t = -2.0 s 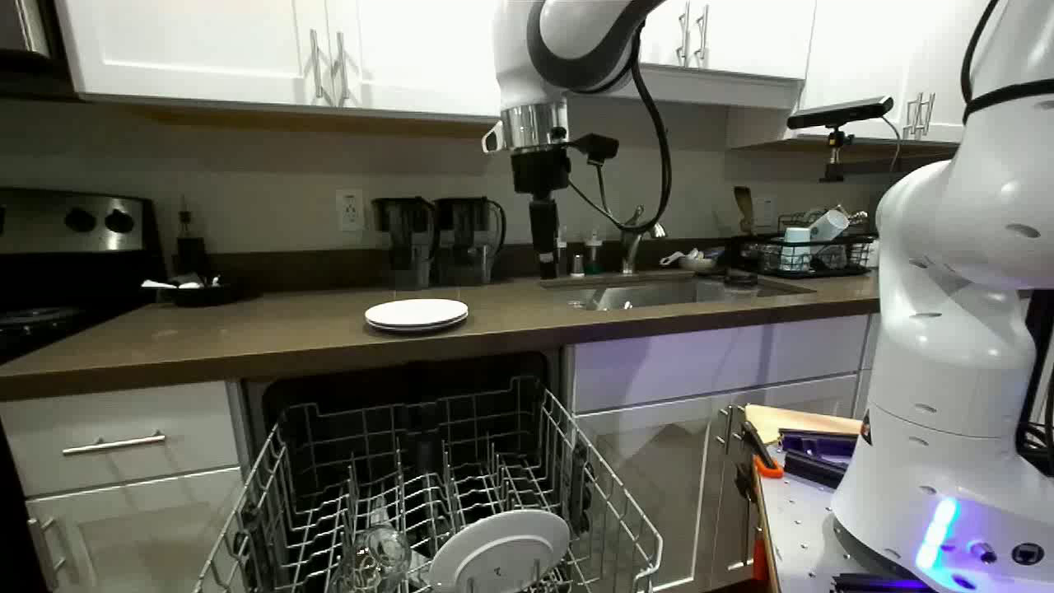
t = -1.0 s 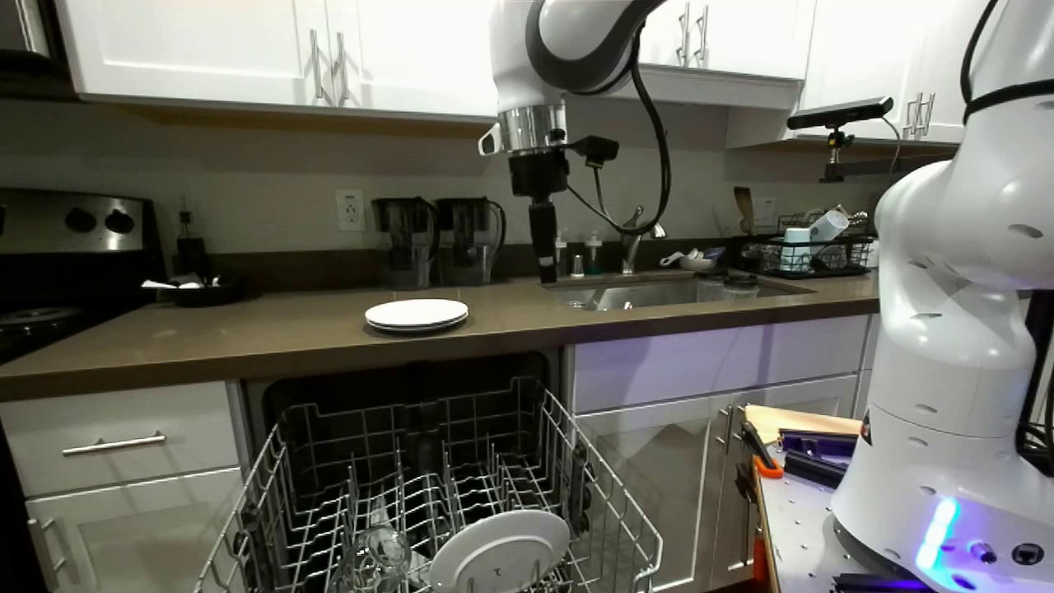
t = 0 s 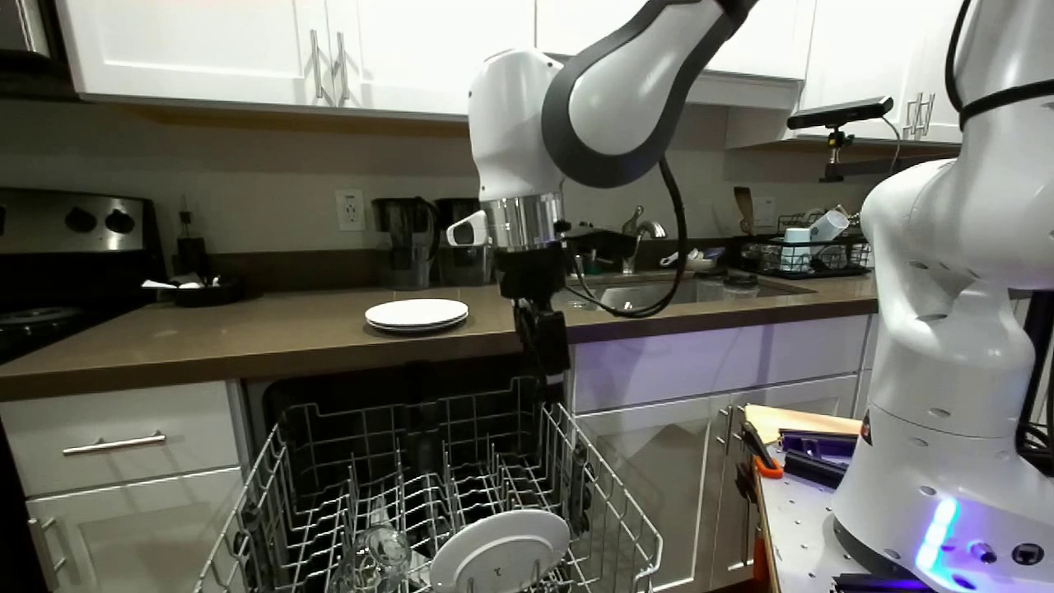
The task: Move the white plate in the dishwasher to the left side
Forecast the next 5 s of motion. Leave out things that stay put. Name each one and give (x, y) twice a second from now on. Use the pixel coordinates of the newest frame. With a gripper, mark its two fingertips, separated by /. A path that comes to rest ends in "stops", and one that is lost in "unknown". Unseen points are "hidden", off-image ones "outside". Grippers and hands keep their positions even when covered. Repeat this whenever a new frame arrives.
gripper: (536, 370)/(554, 400) (524, 400)/(541, 435) (488, 415)/(496, 455) (508, 449)/(513, 490) (512, 474)/(514, 518) (505, 478)/(507, 522) (484, 446)/(484, 489) (523, 477)/(531, 522) (521, 494)/(529, 540) (510, 532)/(514, 563) (504, 532)/(505, 539)

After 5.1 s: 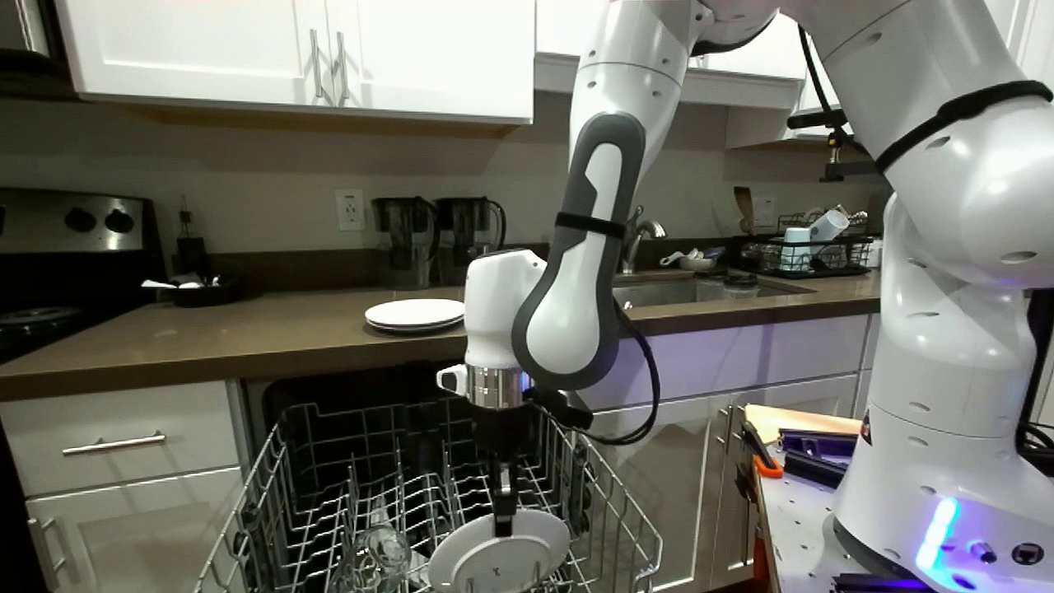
white plate: (499, 555) (492, 538) (476, 505) (447, 452) (426, 438) (426, 450) (402, 445) (384, 442) (379, 442) stops
gripper: (503, 531)/(503, 536) (495, 520)/(495, 523) (479, 481)/(480, 484) (445, 413)/(446, 415) (430, 410)/(430, 412) (424, 417)/(424, 419) (409, 408)/(409, 409) (353, 411)/(353, 413) (335, 408)/(334, 410) (358, 414)/(357, 416) (360, 421)/(359, 423)

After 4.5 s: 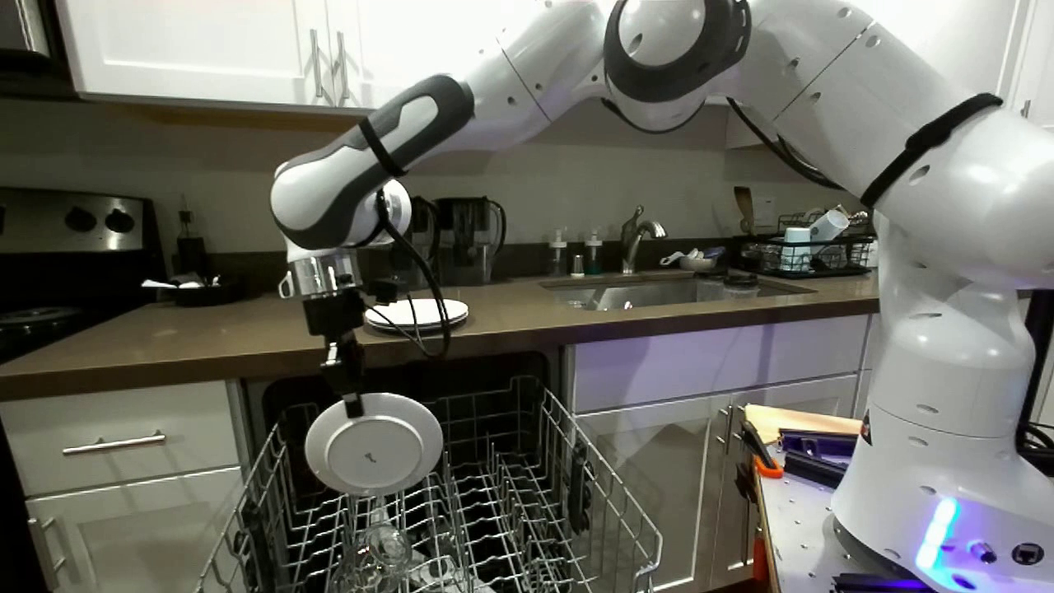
white plate: (374, 443) (375, 447) (376, 450) (377, 450) (379, 454) (379, 472) (370, 484) (360, 495) stops
gripper: (359, 415)/(358, 416) (360, 421)/(359, 422) (359, 421)/(358, 422) (359, 421)/(358, 422) (362, 424)/(360, 425) (361, 444)/(360, 445) (361, 454)/(358, 457) (361, 436)/(347, 450) (361, 403)/(337, 423) (379, 364)/(356, 379) (387, 334)/(363, 345)

